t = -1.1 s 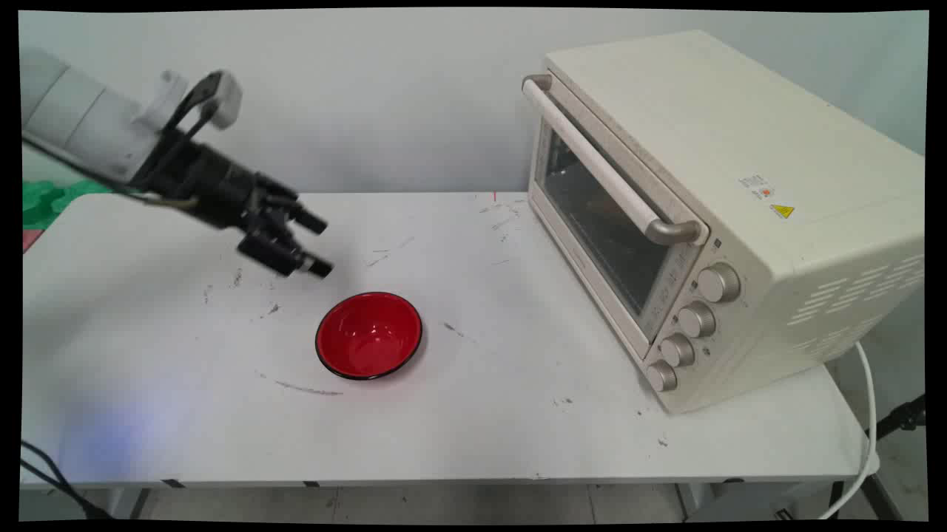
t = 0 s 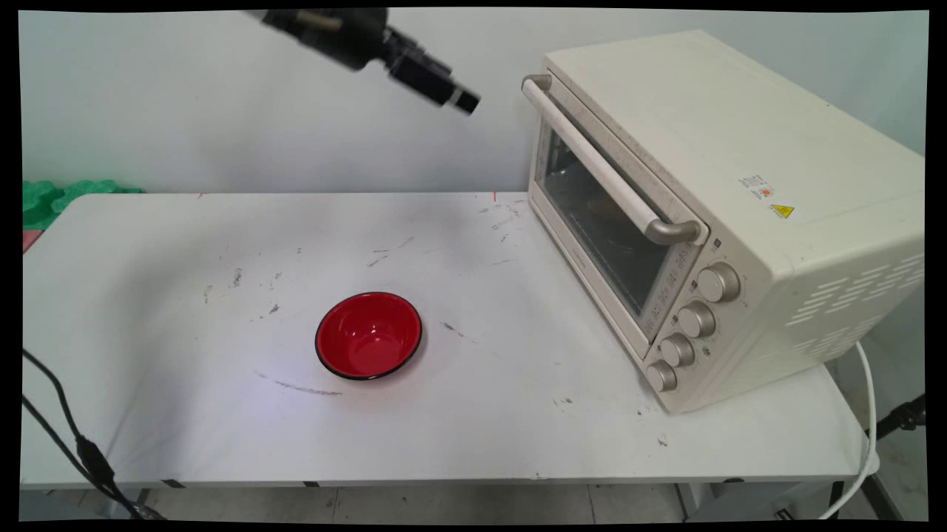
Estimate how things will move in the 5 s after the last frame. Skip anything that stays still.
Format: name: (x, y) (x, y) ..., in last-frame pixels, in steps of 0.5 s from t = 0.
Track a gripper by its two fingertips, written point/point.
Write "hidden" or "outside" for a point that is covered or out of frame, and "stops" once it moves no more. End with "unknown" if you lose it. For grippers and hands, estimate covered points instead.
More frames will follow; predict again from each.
glass oven door with handle: (607, 211) (607, 211) (607, 211) (607, 211) (607, 211) (605, 211) (597, 214) (585, 219) (570, 225) (556, 232) (544, 241)
black robot gripper: (473, 108)/(476, 99) (530, 86)/(533, 78) (562, 102)/(564, 94) (584, 122)/(583, 114) (588, 129)/(585, 122) (593, 137)/(589, 130) (582, 150)/(578, 142) (563, 166)/(559, 157) (540, 183)/(536, 174) (520, 202)/(515, 194) (500, 225)/(495, 216)

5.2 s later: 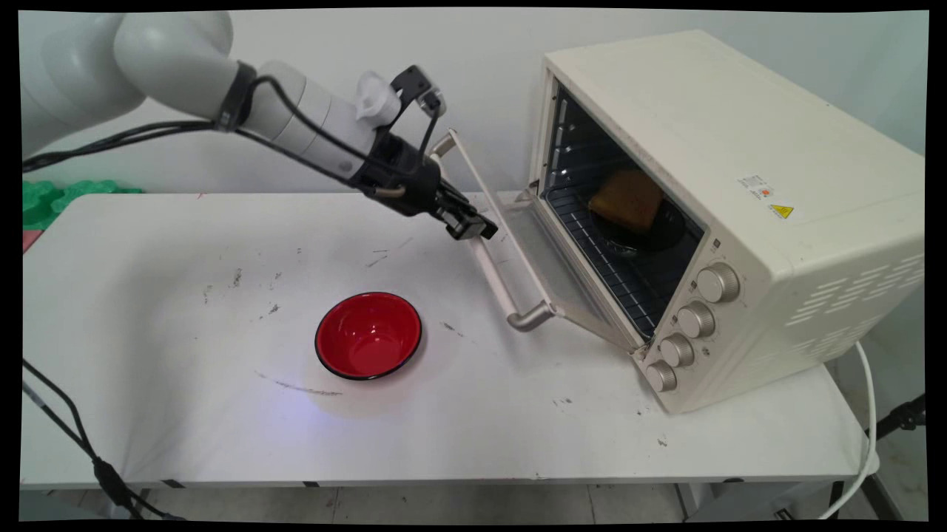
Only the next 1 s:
glass oven door with handle: (539, 244) (531, 253) (524, 262)
black robot gripper: (493, 233)/(487, 225) (480, 250)/(474, 241) (466, 269)/(462, 260)

